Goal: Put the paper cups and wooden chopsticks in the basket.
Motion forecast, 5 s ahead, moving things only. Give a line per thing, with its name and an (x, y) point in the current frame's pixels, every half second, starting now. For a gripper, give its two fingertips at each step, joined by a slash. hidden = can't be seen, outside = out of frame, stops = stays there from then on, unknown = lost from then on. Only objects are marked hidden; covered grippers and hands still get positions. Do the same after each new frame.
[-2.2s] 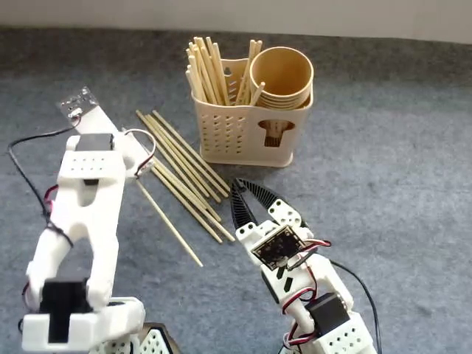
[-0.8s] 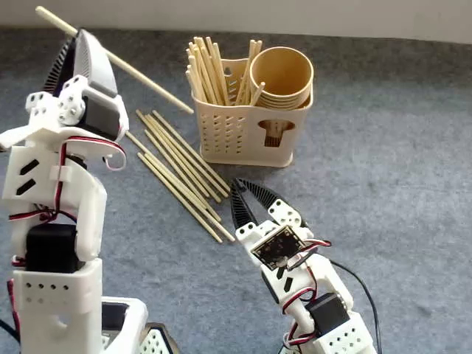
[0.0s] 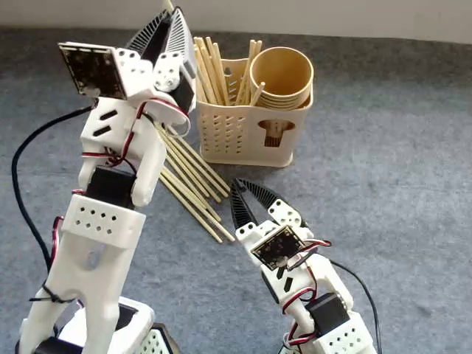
wooden chopstick: (187, 50) (207, 93) stops
wooden chopstick: (180, 198) (180, 198) (180, 198) (180, 198) (180, 198) (180, 198) (180, 198) (180, 196) (180, 195) (173, 193) (164, 199)
left gripper: (167, 10)/(178, 8) (170, 23)/(194, 24) (157, 74)/(173, 71) (127, 145)/(145, 138) (130, 159)/(147, 152) (132, 173)/(149, 165) (138, 180)/(156, 173) (139, 182)/(159, 176) (141, 183)/(161, 178) (147, 181)/(164, 177) (148, 182)/(160, 180)

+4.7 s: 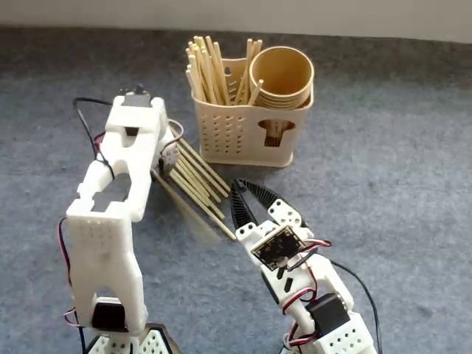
wooden chopstick: (169, 192) (162, 204) (156, 211) (154, 208) (150, 193) (138, 128) (148, 63) (178, 36) (191, 61) (204, 86) (209, 96)
left gripper: (150, 178)/(165, 176) (146, 185)/(156, 183) (142, 187)/(149, 185) (138, 182)/(145, 180) (132, 166)/(139, 163) (120, 105)/(127, 100) (129, 42)/(136, 38) (156, 10)/(166, 7) (164, 25)/(178, 22) (172, 40)/(191, 38) (146, 86)/(167, 82)

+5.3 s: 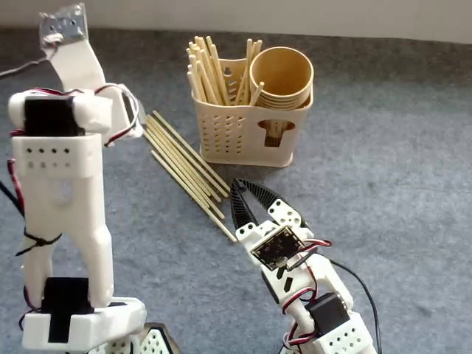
wooden chopstick: (194, 196) (194, 196) (194, 196) (194, 196) (188, 200) (168, 217) (170, 224) (167, 226) (161, 215) (157, 195) (147, 150)
left gripper: (118, 127)/(138, 119) (125, 139)/(145, 131) (133, 152)/(152, 143) (139, 162)/(158, 153) (144, 166)/(160, 160) (144, 170)/(152, 167) (145, 176)/(153, 174) (145, 174)/(152, 172) (139, 160)/(145, 158) (130, 142)/(137, 138) (107, 105)/(116, 100)

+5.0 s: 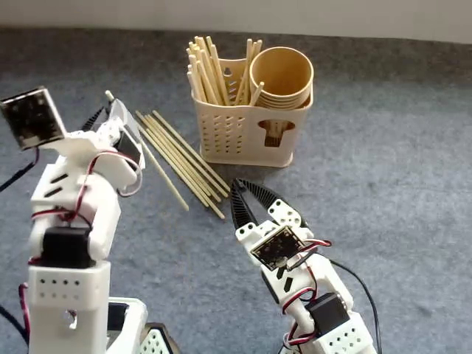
wooden chopstick: (147, 150) (160, 104) (172, 57) (187, 45) (206, 82) (209, 91) stops
left gripper: (107, 105)/(116, 100) (127, 64)/(136, 61) (146, 24)/(156, 23) (164, 0)/(175, 0) (178, 0)/(195, 1) (167, 31)/(185, 30) (150, 70)/(169, 66) (137, 119)/(156, 115) (140, 147)/(158, 143) (148, 152)/(166, 149) (153, 155)/(170, 151)

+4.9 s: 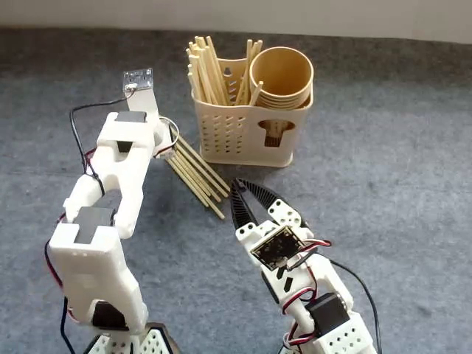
wooden chopstick: (171, 164) (171, 162) (171, 160) (169, 161) (169, 161) (169, 161) (165, 165) (161, 170) (156, 174) (154, 177) (150, 177)
left gripper: (153, 155)/(170, 151) (154, 154)/(170, 152) (154, 156)/(168, 154) (147, 164)/(160, 162) (148, 161)/(161, 159) (151, 155)/(165, 154) (151, 156)/(164, 155) (151, 159)/(161, 158) (150, 162)/(158, 161) (148, 168)/(156, 167) (143, 168)/(151, 166)

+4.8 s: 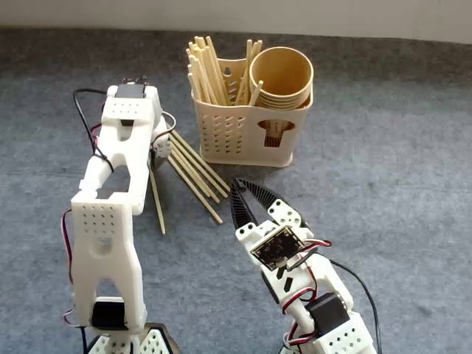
wooden chopstick: (152, 178) (146, 174) (135, 144) (143, 109) (148, 68) (181, 40) (210, 36) (211, 43) (205, 57) (208, 85) (209, 97)
left gripper: (147, 171)/(154, 170) (138, 162)/(145, 160) (129, 139)/(137, 137) (138, 106)/(147, 103) (144, 66)/(154, 64) (174, 34)/(185, 33) (205, 31)/(215, 30) (206, 37)/(217, 38) (190, 51)/(209, 53) (161, 78)/(183, 79) (136, 130)/(156, 125)

